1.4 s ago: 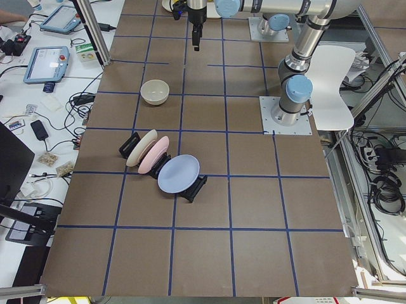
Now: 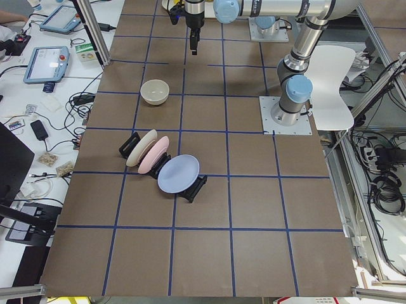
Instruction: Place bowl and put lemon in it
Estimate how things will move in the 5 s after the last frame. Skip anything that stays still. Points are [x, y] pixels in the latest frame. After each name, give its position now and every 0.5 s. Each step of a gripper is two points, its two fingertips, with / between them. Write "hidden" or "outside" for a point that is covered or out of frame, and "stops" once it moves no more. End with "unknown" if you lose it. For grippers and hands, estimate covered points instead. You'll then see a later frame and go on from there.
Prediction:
cream bowl: [155, 92] [155, 92] [155, 92] [155, 92] [155, 92] [153, 91] [161, 78] [170, 63] [178, 55] [184, 57] [184, 57]
left gripper: [194, 54]/[193, 49] [179, 75]/[178, 70] [165, 91]/[165, 85] [150, 107]/[152, 100] [150, 111]/[151, 104] [150, 104]/[150, 100] [159, 90]/[159, 87] [170, 74]/[171, 72] [179, 65]/[179, 63] [183, 68]/[183, 65] [178, 64]/[177, 61]

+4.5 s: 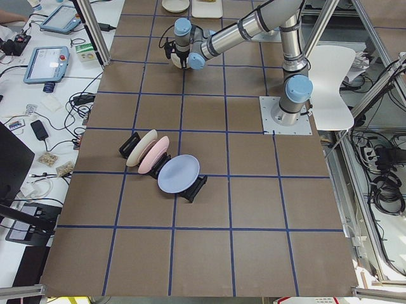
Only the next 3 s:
yellow lemon: hidden hidden [185, 38] [185, 42] [185, 50] [184, 58] [184, 59]
left gripper: [183, 68]/[183, 65] [178, 64]/[177, 61] [173, 61]/[171, 56] [173, 58]/[171, 53] [178, 56]/[176, 51] [183, 54]/[181, 49] [187, 53]/[185, 48]

